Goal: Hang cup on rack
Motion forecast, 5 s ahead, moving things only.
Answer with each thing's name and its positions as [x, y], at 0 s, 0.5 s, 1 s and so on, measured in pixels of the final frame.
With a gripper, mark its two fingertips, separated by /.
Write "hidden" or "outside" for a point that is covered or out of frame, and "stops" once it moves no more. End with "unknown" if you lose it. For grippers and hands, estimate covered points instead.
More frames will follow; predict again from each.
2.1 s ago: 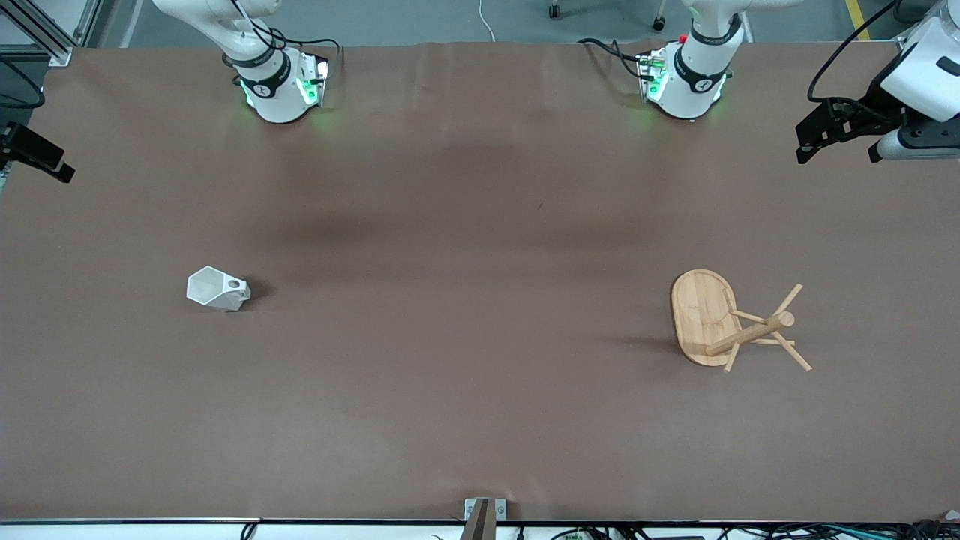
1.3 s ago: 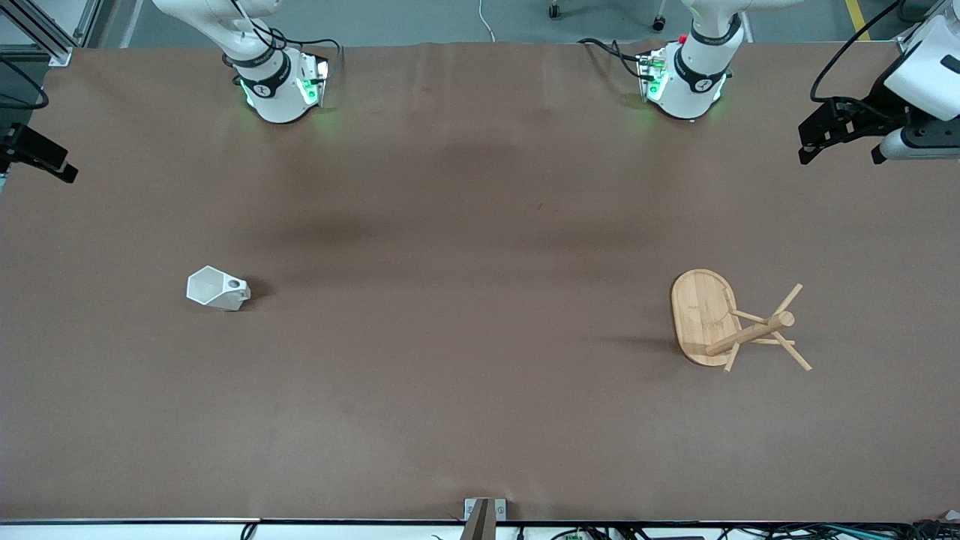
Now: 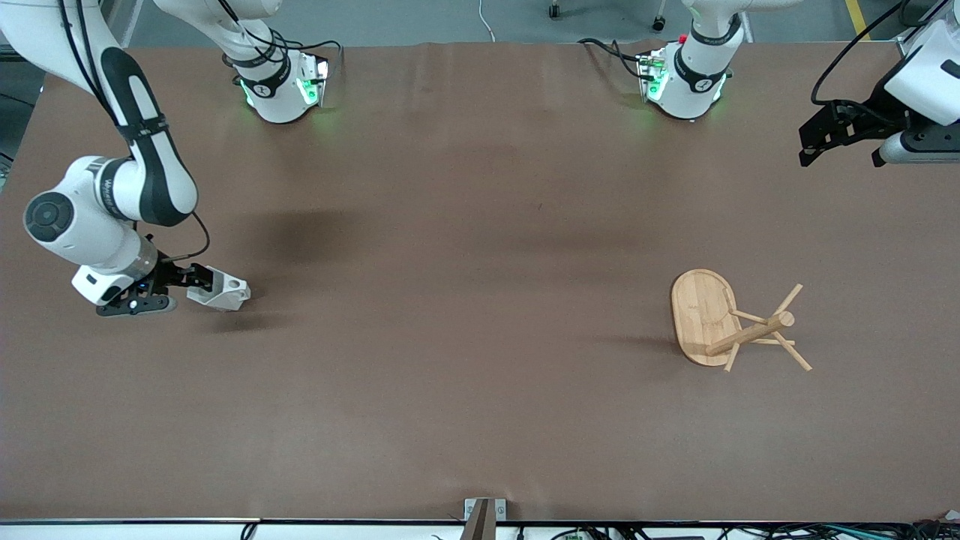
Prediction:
white faceted cup: [218, 288] [218, 288] [216, 284] [283, 262] [369, 235] [437, 213] [498, 193] stops
robot's left gripper: [804, 162]/[871, 162] [802, 162]/[868, 163] [801, 162]/[867, 162] [796, 160]/[861, 162] [792, 160]/[856, 162] [772, 148]/[833, 160] [641, 113]/[696, 147] [533, 129]/[580, 172] [515, 155]/[551, 202] [505, 157]/[537, 206] [498, 161]/[527, 208]
robot's right gripper: [166, 292]/[207, 287] [189, 293]/[206, 290] [196, 292]/[198, 292] [206, 278]/[207, 277] [344, 248]/[345, 248] [445, 200]/[446, 200] [491, 194]/[492, 194] stops

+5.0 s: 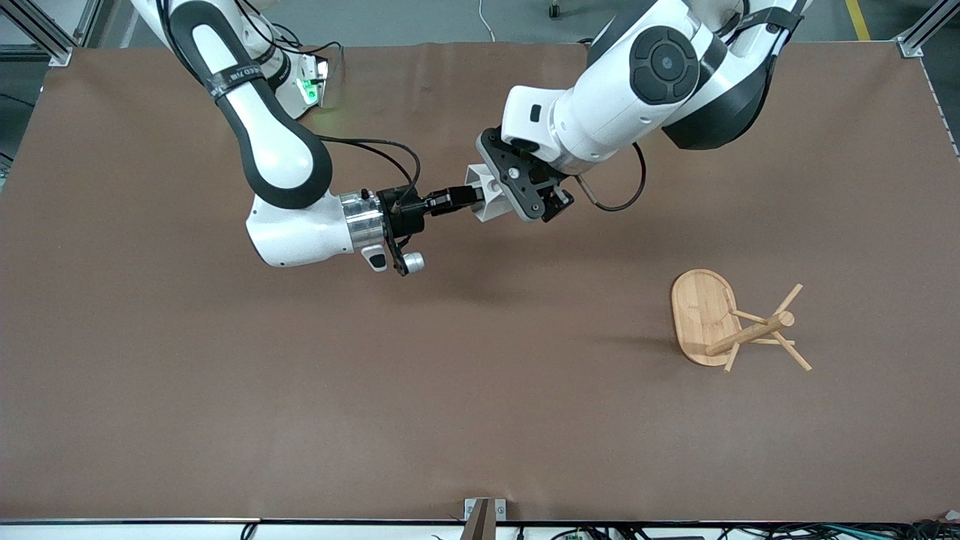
white faceted cup: [504, 191] [503, 191] [501, 193] [501, 199] [505, 212] [547, 238] [591, 264] [621, 275] [640, 283] [651, 295] [664, 301]
robot's left gripper: [497, 160]/[526, 207] [499, 164]/[524, 205] [500, 164]/[523, 202] [500, 165]/[522, 203] [507, 179]/[537, 212] [527, 204]/[566, 224] [579, 239]/[621, 249] [603, 252]/[646, 255] [624, 260]/[666, 261] [630, 274]/[671, 277] [649, 276]/[689, 283]
robot's right gripper: [496, 190]/[496, 190] [494, 191]/[495, 191] [494, 191]/[496, 190] [459, 214]/[473, 208] [320, 274]/[346, 269] [164, 290]/[208, 288] [70, 230]/[122, 231] [23, 179]/[83, 189] outside/[57, 174] stops

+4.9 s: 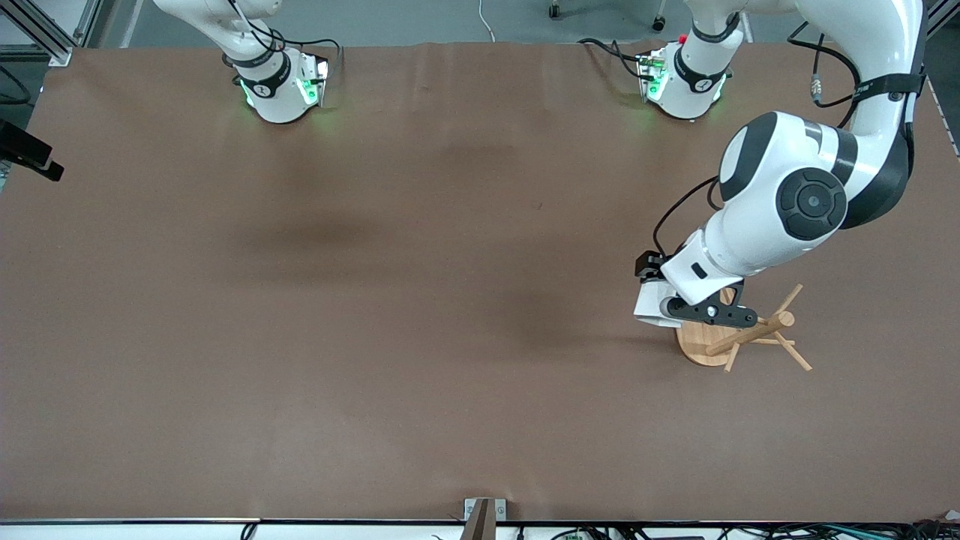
white faceted cup: [660, 301] [674, 299] [689, 302] [700, 307] [706, 310] [716, 312] [723, 315] [727, 321] [731, 328] stops
robot's left gripper: [645, 278]/[685, 284] [654, 272]/[693, 280] [680, 279]/[718, 287] [688, 283]/[726, 291] [692, 286]/[730, 294] [701, 288]/[738, 295] [706, 292]/[742, 297] [705, 294]/[749, 300] [743, 284]/[794, 288] [792, 253]/[850, 260] [820, 199]/[882, 205]

